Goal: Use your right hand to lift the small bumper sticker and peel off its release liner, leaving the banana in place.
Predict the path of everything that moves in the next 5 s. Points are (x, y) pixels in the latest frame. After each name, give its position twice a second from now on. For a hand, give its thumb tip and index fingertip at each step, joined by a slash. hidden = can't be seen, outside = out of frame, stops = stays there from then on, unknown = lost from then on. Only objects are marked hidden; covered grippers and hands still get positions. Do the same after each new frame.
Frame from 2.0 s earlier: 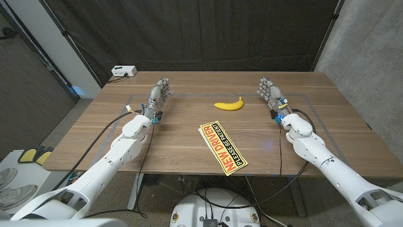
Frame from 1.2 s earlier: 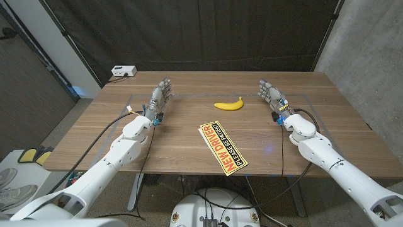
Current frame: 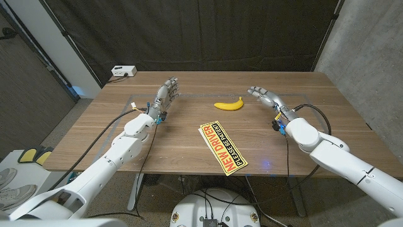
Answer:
left robot hand: (169, 81)/(174, 77) (173, 81)/(178, 77) (176, 80)/(181, 76) (176, 80)/(182, 76) stops
right robot hand: (253, 92)/(251, 87) (242, 98)/(249, 90) (238, 105)/(246, 93) (234, 114)/(244, 98) (231, 122)/(242, 102) (228, 130)/(238, 109) (226, 135)/(235, 115) (223, 139)/(230, 119) (219, 143)/(226, 123) (217, 146)/(222, 126) (216, 149)/(219, 130)

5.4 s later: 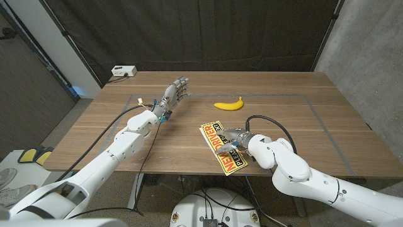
yellow bumper sticker with white liner: (223, 146) (224, 145) (225, 141) (226, 136) (232, 113) (238, 105) (236, 98) (232, 95) stops
left robot hand: (178, 81)/(184, 77) (178, 80)/(184, 76) (179, 80)/(185, 76) (179, 79)/(185, 76) (187, 78)/(193, 78) (198, 79)/(206, 88) (203, 79)/(210, 88) (203, 76)/(210, 84) (205, 77)/(210, 85) (210, 78)/(213, 86) (211, 80)/(214, 86)
right robot hand: (215, 152)/(217, 132) (218, 149)/(218, 133) (220, 141)/(219, 129) (222, 133)/(220, 124) (230, 113)/(232, 103) (238, 105)/(241, 95) (236, 104)/(239, 93) (232, 102)/(235, 90) (229, 100)/(231, 89) stops

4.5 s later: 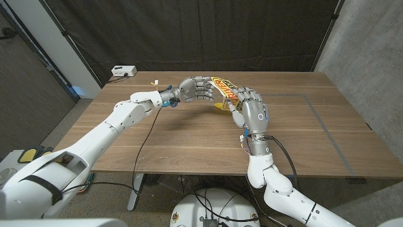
yellow bumper sticker with white liner: (229, 93) (229, 94) (229, 93) (229, 92) (227, 93) (225, 94) (227, 93) (228, 93) (228, 93) (223, 95) (219, 96)
left robot hand: (210, 78)/(213, 86) (211, 80)/(214, 86) (212, 81)/(215, 88) (215, 81)/(218, 89) (220, 80)/(221, 85) (220, 79)/(220, 83) (217, 80)/(218, 84) (217, 81)/(218, 85) (219, 81)/(221, 84) (221, 83)/(222, 81) (223, 84)/(223, 80)
right robot hand: (229, 101)/(231, 90) (229, 101)/(231, 90) (229, 101)/(232, 89) (229, 101)/(233, 89) (227, 101)/(233, 88) (224, 105)/(232, 91) (224, 103)/(232, 92) (227, 97)/(234, 89) (225, 96)/(234, 88) (221, 95)/(229, 88) (218, 92)/(225, 89)

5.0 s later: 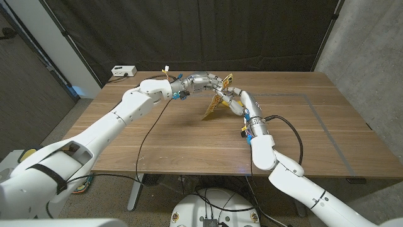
yellow bumper sticker with white liner: (219, 96) (221, 97) (222, 100) (221, 102) (228, 103) (239, 99) (240, 94) (240, 90) (243, 87) (245, 87) (247, 84)
left robot hand: (223, 84)/(223, 80) (225, 85)/(225, 81) (226, 87)/(228, 82) (228, 87)/(231, 82) (228, 86)/(231, 81) (229, 86)/(230, 81) (228, 85)/(228, 81) (226, 84)/(226, 80) (224, 83)/(225, 78) (223, 82)/(223, 78) (220, 81)/(221, 77)
right robot hand: (218, 92)/(225, 89) (218, 90)/(227, 88) (222, 88)/(230, 87) (228, 88)/(234, 87) (235, 88)/(238, 85) (239, 84)/(239, 80) (243, 84)/(244, 79) (249, 83)/(249, 77) (255, 83)/(255, 77) (261, 83)/(262, 77) (268, 83)/(269, 77)

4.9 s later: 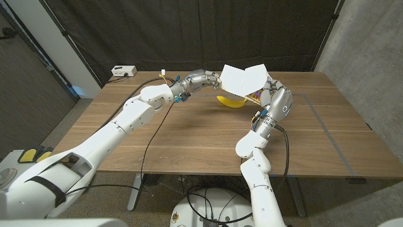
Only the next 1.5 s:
yellow bumper sticker with white liner: (247, 85) (248, 81) (249, 82) (240, 103)
left robot hand: (221, 81)/(222, 78) (218, 80)/(220, 75) (218, 79)/(220, 75) (222, 72)/(222, 76)
right robot hand: (267, 83)/(268, 77) (271, 84)/(271, 78) (271, 82)/(273, 77) (268, 72)/(286, 68)

